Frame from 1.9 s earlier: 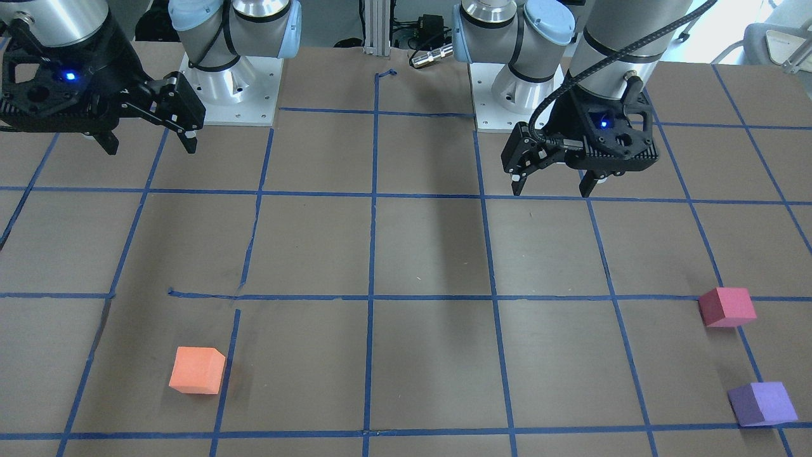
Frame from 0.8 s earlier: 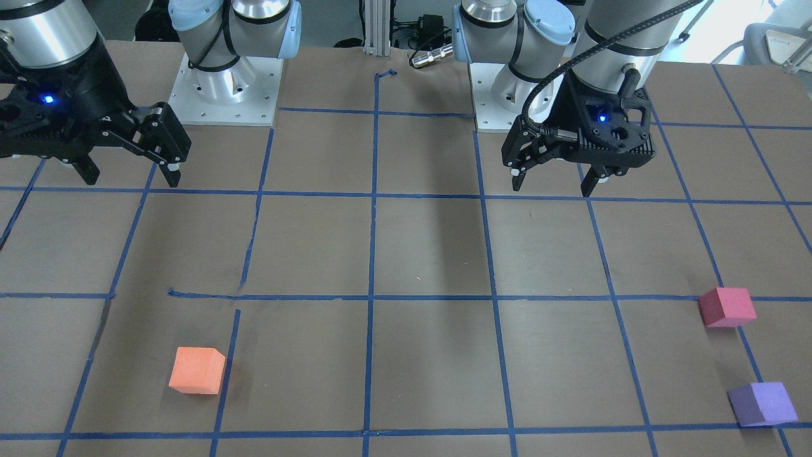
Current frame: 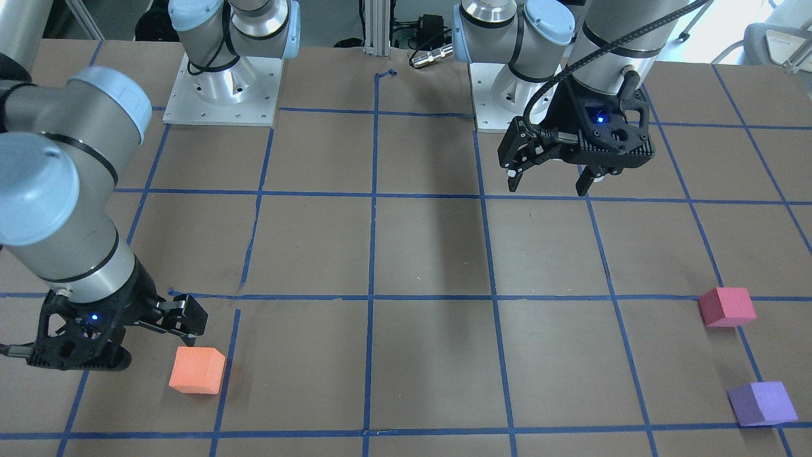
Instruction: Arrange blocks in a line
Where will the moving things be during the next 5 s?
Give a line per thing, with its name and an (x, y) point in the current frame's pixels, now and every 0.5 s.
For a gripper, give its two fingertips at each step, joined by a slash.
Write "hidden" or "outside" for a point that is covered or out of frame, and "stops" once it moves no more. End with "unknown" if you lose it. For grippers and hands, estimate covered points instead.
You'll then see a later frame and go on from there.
orange block: (198, 371) (198, 371) (198, 371) (195, 371) (207, 373) (251, 369) (319, 353) (374, 341) (378, 348) (382, 354) (384, 357)
robot's left gripper: (575, 191)/(513, 187) (569, 189)/(508, 186) (562, 189)/(501, 183) (585, 189)/(523, 188) (581, 194)/(520, 193) (577, 192)/(518, 190) (579, 191)/(520, 190) (583, 189)/(523, 188) (585, 180)/(524, 179) stops
robot's right gripper: (191, 338)/(125, 336) (213, 370)/(155, 368) (224, 372)/(169, 371) (222, 368)/(177, 367) (216, 370)/(183, 369) (285, 364)/(252, 362) (377, 336)/(346, 334) (395, 338)/(366, 337) (401, 347)/(371, 347) (400, 351)/(371, 350) (406, 352)/(366, 353)

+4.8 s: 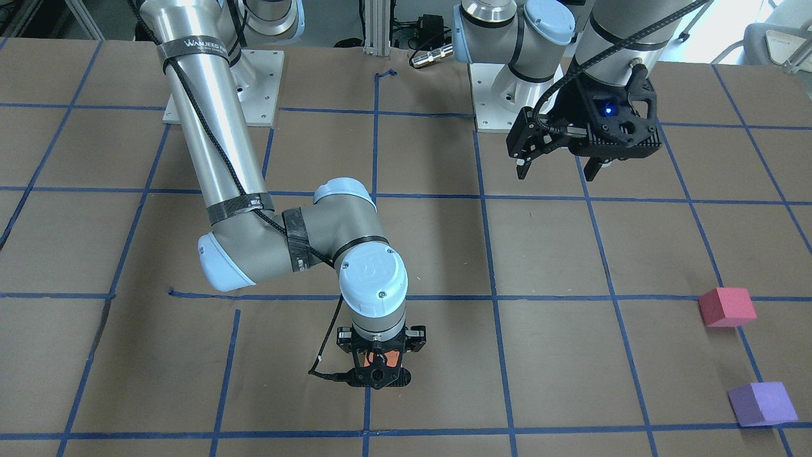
orange block: (384, 357) (384, 357) (384, 357) (384, 357) (384, 357) (384, 357) (384, 357) (384, 359) (384, 363) (403, 367) (436, 372)
robot's left gripper: (583, 175)/(522, 174) (580, 176)/(519, 175) (575, 176)/(516, 176) (571, 177)/(511, 177) (553, 201)/(495, 199) (520, 297)/(461, 292) (453, 363)/(397, 359) (423, 375)/(369, 376) (409, 368)/(359, 372) (410, 363)/(363, 367) (403, 358)/(374, 360)
robot's right gripper: (400, 351)/(370, 351) (409, 353)/(359, 354) (317, 336)/(257, 337) (155, 256)/(80, 260) (125, 217)/(46, 220) (135, 209)/(59, 214) (140, 194)/(63, 200) (142, 193)/(66, 199) (142, 194)/(66, 200) (145, 192)/(69, 199) (199, 192)/(125, 195)

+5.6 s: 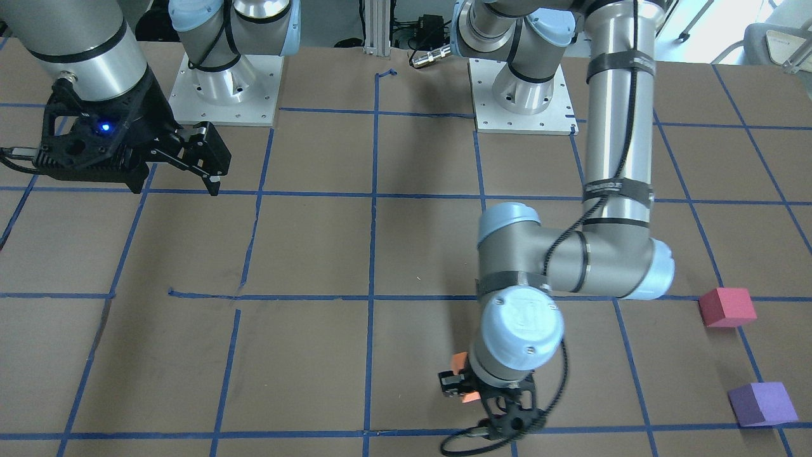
orange block: (472, 377) (596, 372) (720, 367) (756, 348) (751, 349) (746, 351) stops
robot's left gripper: (515, 387)/(486, 395) (652, 395)/(624, 402) (748, 377)/(718, 377) (761, 360)/(734, 358) (752, 360)/(725, 358) stops

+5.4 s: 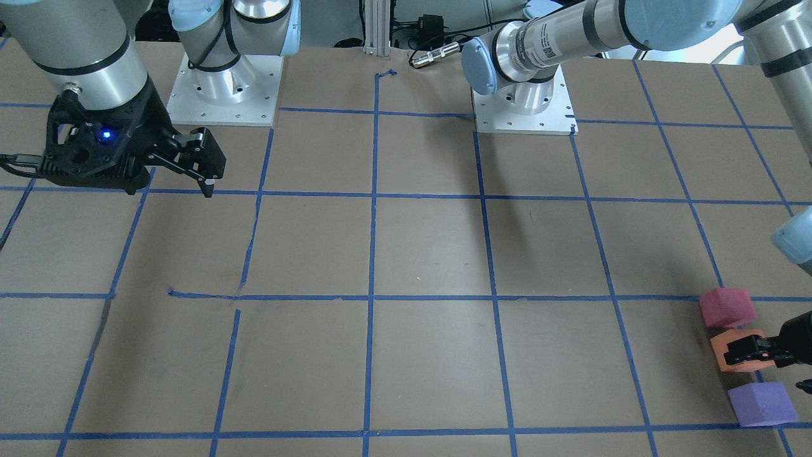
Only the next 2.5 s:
robot's left gripper: (770, 361)/(725, 359) (811, 322)/(756, 317) (780, 233)/(714, 230) (669, 181)/(596, 177) (605, 166)/(539, 165) (573, 187)/(511, 189)

